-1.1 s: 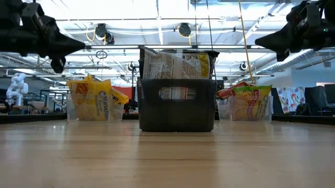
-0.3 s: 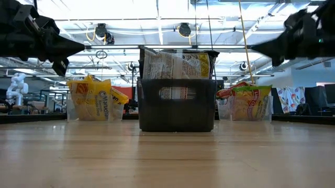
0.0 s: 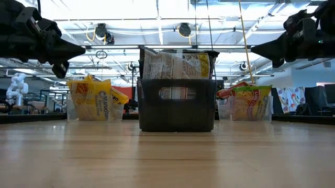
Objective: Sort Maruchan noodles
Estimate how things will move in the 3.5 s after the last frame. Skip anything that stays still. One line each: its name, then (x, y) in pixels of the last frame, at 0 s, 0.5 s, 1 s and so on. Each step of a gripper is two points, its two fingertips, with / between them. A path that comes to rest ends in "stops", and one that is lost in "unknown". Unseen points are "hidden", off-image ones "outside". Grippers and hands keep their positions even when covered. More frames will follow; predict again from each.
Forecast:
robot's right gripper: (252, 58)/(252, 58) (250, 66)/(250, 66) (251, 70)/(251, 70) stops

